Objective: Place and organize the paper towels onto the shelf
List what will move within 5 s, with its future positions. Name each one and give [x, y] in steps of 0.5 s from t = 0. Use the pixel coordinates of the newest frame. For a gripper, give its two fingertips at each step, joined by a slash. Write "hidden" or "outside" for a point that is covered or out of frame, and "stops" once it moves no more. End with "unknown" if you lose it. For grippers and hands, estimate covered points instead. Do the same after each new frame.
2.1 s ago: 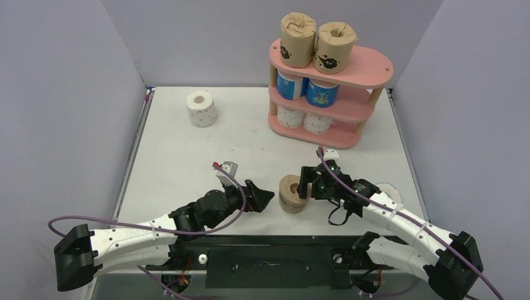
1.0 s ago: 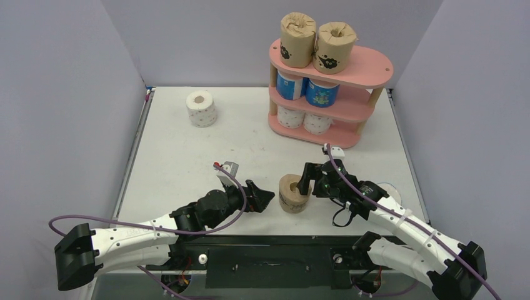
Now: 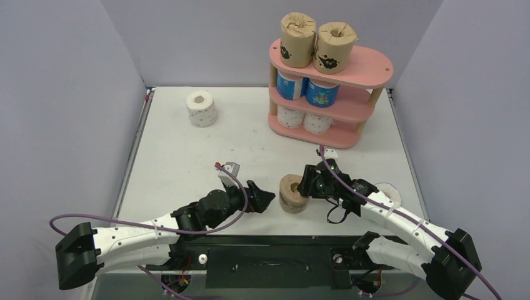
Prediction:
brown paper-wrapped roll: [293, 193] [302, 190] [331, 153] [364, 106] [387, 63] [384, 52] [381, 52] [378, 55] [375, 55] stops
robot's left gripper: [255, 190]/[274, 193] [259, 178]/[279, 183] [272, 141]/[295, 154] [285, 126]/[310, 142] [268, 145]/[290, 159] [277, 140]/[300, 155] [280, 140]/[303, 155] [280, 141]/[303, 155] stops
robot's right gripper: [299, 188]/[310, 188] [307, 189]/[315, 189] [341, 150]/[350, 153] [375, 107]/[383, 112] [401, 65]/[407, 73] [395, 55]/[400, 63] [394, 53]/[399, 61] [389, 57]/[394, 65] [387, 52]/[395, 64] [386, 51]/[396, 65] [383, 48]/[395, 66]

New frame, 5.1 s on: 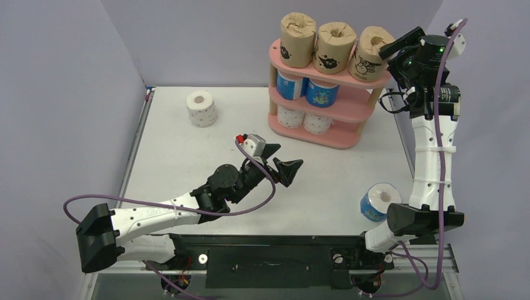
robot's left gripper: [280, 145]/[302, 159] [279, 145]/[301, 159] [266, 151]/[287, 165] [254, 169]/[272, 180] [246, 174]/[263, 182] stops
robot's right gripper: [383, 48]/[395, 66] [383, 44]/[397, 64] [361, 61]/[376, 72] [377, 76]/[392, 84] [370, 77]/[381, 83] [367, 69]/[378, 76] [365, 70]/[375, 76] [344, 71]/[347, 72] [330, 63]/[332, 64] [325, 62]/[326, 63] [301, 69]/[302, 70]

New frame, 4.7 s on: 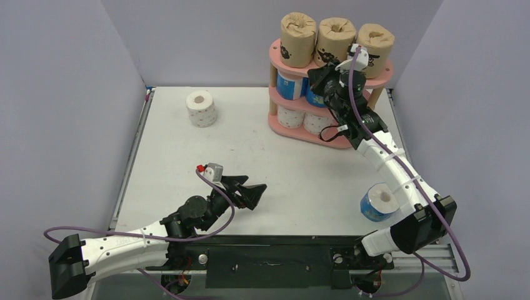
robot's left gripper: [247, 176]/[265, 184] [247, 176]/[265, 184] [247, 175]/[264, 183] [247, 176]/[265, 183] [247, 176]/[265, 184] [245, 175]/[263, 183] [244, 178]/[263, 184] [256, 183]/[276, 186] [252, 186]/[271, 184] [247, 190]/[265, 184] [245, 189]/[264, 183]
robot's right gripper: [310, 70]/[311, 71] [294, 63]/[296, 64] [287, 58]/[288, 59] [288, 54]/[289, 55] [288, 52]/[290, 53] [304, 77]/[312, 79] [325, 148]/[337, 151] [363, 165]/[383, 181] [372, 172]/[394, 192] [373, 179]/[392, 200] [371, 180]/[390, 199]

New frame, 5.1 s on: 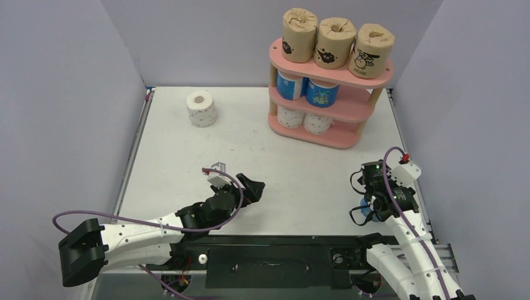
blue-wrapped paper roll: [380, 202] [380, 202] [380, 202] [375, 201] [351, 193] [312, 183] [302, 185] [298, 187] stops
robot's left gripper: [245, 188]/[263, 183] [243, 187]/[262, 183] [237, 186]/[257, 181] [221, 184]/[240, 175] [213, 183]/[232, 174] [215, 185]/[234, 175] [216, 190]/[235, 181] [218, 193]/[237, 183] [218, 193]/[237, 183] [220, 195]/[239, 186] [221, 196]/[241, 188]
robot's right gripper: [371, 181]/[389, 199] [366, 181]/[382, 195] [366, 180]/[384, 197] [370, 185]/[379, 194] [345, 180]/[355, 185] [301, 177]/[312, 174] [289, 183]/[298, 178] [286, 186]/[298, 179] [289, 170]/[316, 166] [308, 178]/[328, 185] [304, 179]/[321, 186]

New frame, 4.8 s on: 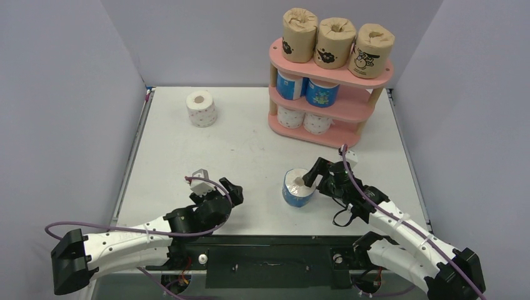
blue-wrapped paper roll: [298, 187] [298, 187] [300, 188] [315, 177] [339, 149] [346, 133] [354, 117] [356, 108] stops
robot's right gripper: [304, 177]/[323, 185] [301, 182]/[317, 188] [302, 183]/[313, 187] [315, 178]/[326, 182] [359, 144]/[369, 152] [367, 127]/[376, 137] [367, 106]/[375, 116] [366, 101]/[374, 111] [364, 98]/[371, 109] [368, 97]/[374, 108] [366, 94]/[373, 108]

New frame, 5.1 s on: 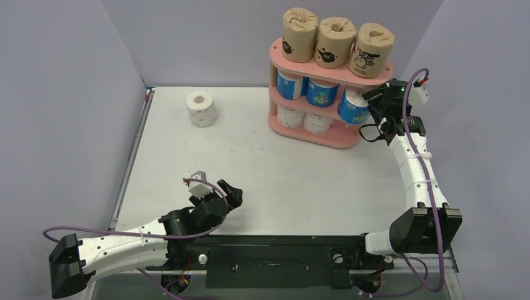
robot's right gripper: [366, 94]/[374, 109] [366, 94]/[374, 111] [366, 93]/[374, 108] [364, 92]/[372, 108] [360, 105]/[372, 118] [356, 125]/[377, 137] [350, 123]/[371, 131] [347, 119]/[367, 126] [347, 113]/[363, 119] [348, 109]/[364, 116] [365, 117]/[371, 121]

